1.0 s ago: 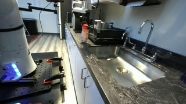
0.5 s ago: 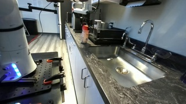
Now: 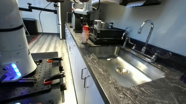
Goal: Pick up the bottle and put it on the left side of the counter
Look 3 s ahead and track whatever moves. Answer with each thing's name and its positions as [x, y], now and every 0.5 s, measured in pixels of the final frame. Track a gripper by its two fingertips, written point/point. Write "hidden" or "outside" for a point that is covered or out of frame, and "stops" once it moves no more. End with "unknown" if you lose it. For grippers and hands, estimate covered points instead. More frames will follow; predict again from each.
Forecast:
gripper: [89, 30]/[83, 29] [90, 29]/[83, 27] [90, 27]/[84, 25] [91, 23]/[85, 20] [93, 21]/[87, 18] [94, 21]/[89, 18] [92, 24]/[87, 21]

